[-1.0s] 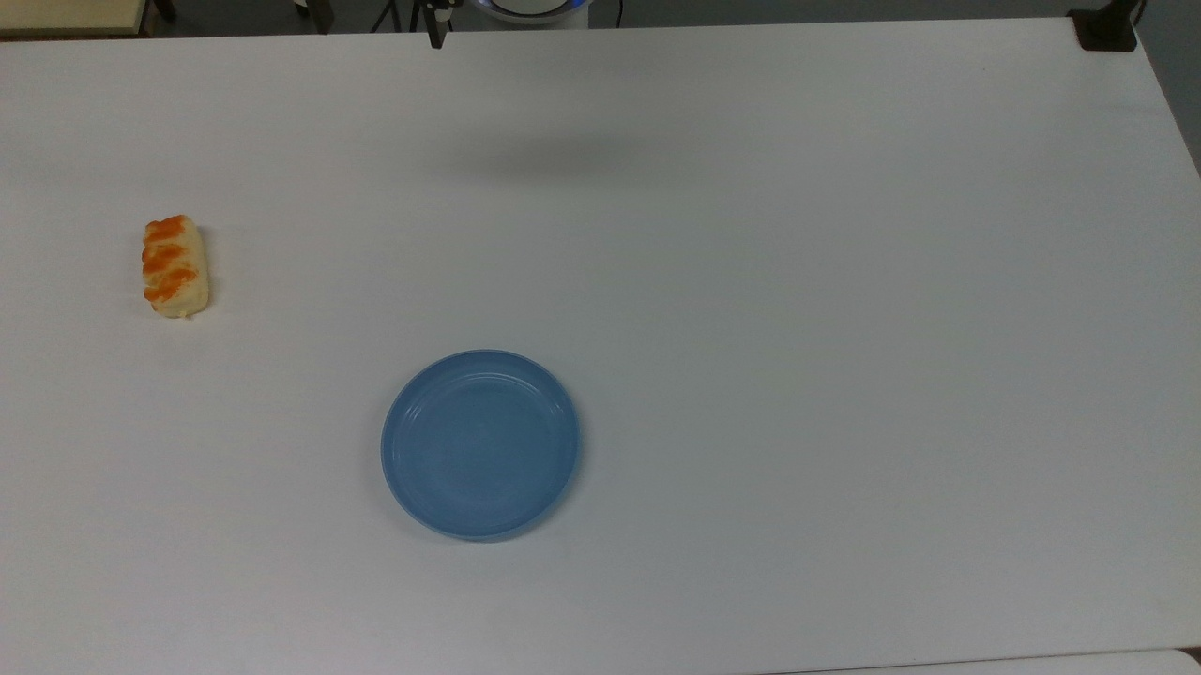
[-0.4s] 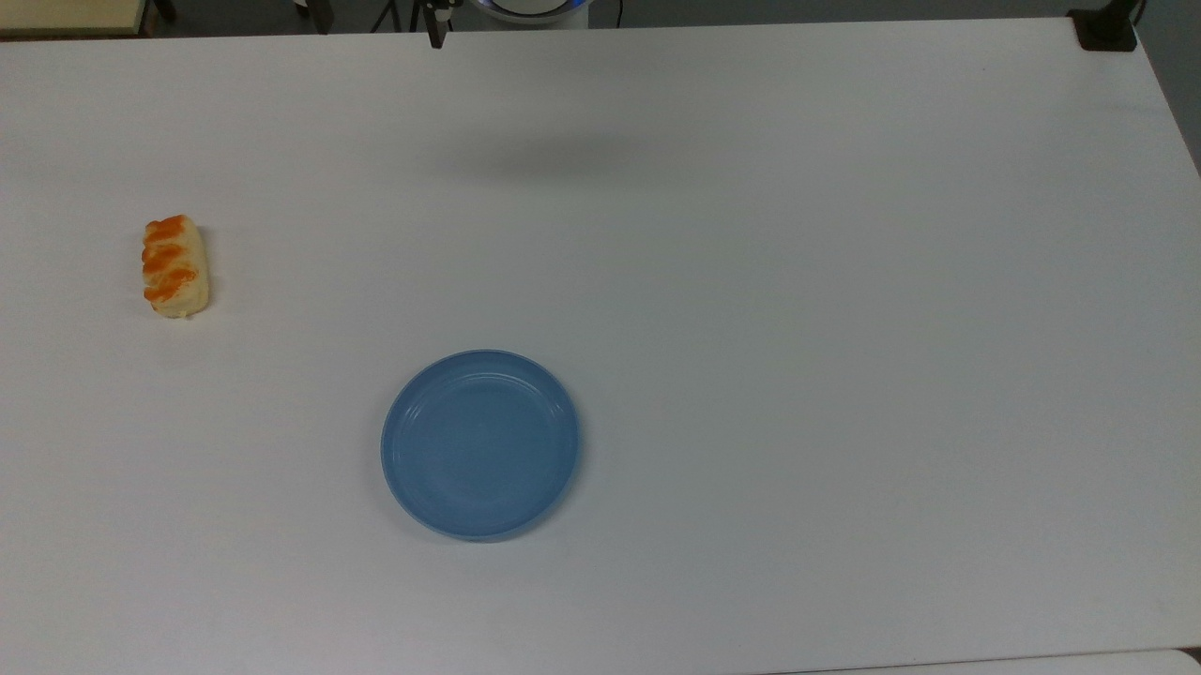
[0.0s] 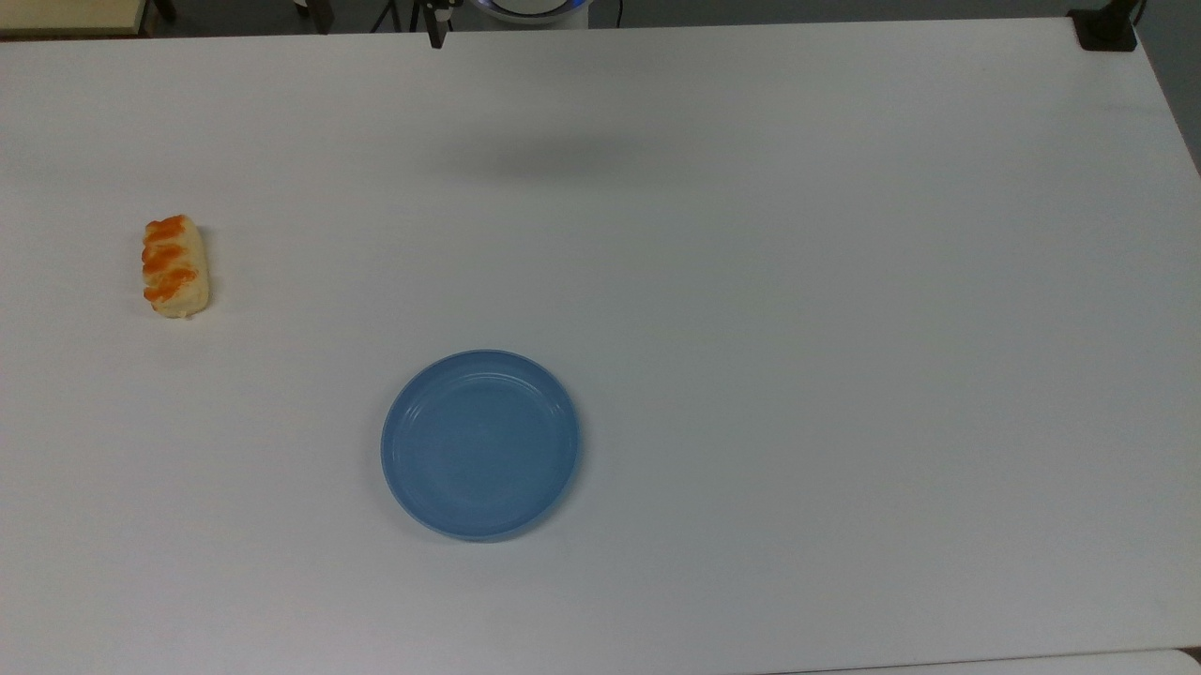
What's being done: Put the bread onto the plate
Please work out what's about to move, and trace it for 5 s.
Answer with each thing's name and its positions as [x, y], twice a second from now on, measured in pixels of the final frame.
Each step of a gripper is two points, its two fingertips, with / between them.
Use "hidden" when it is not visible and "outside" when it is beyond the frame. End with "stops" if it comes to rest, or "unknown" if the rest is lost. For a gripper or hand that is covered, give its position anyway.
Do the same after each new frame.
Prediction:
gripper: [332, 28]/[434, 40] [331, 28]/[433, 40] [328, 28]/[431, 40] [326, 28]/[428, 40] [309, 27]/[412, 43] [194, 34]/[297, 51] [112, 135]/[212, 142] [107, 200]/[201, 195] [123, 243]/[208, 238] [157, 269]/[212, 273] [173, 247]/[218, 254]

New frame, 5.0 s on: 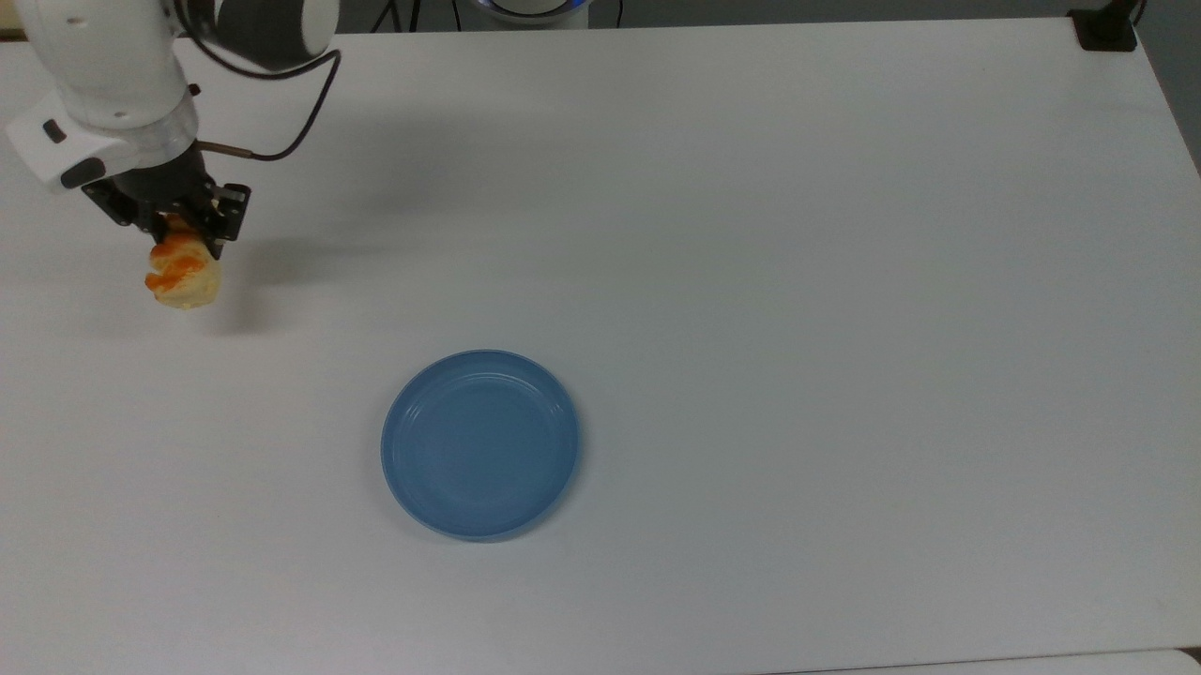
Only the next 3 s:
golden bread roll: [182, 261] [336, 314] [438, 389] [462, 430] [466, 440] stops
gripper: [173, 247]/[219, 254] [324, 289]/[367, 304] [450, 369]/[493, 383] [442, 418]/[488, 430] [404, 407]/[490, 432] [283, 215]/[368, 261] outside/[336, 47]

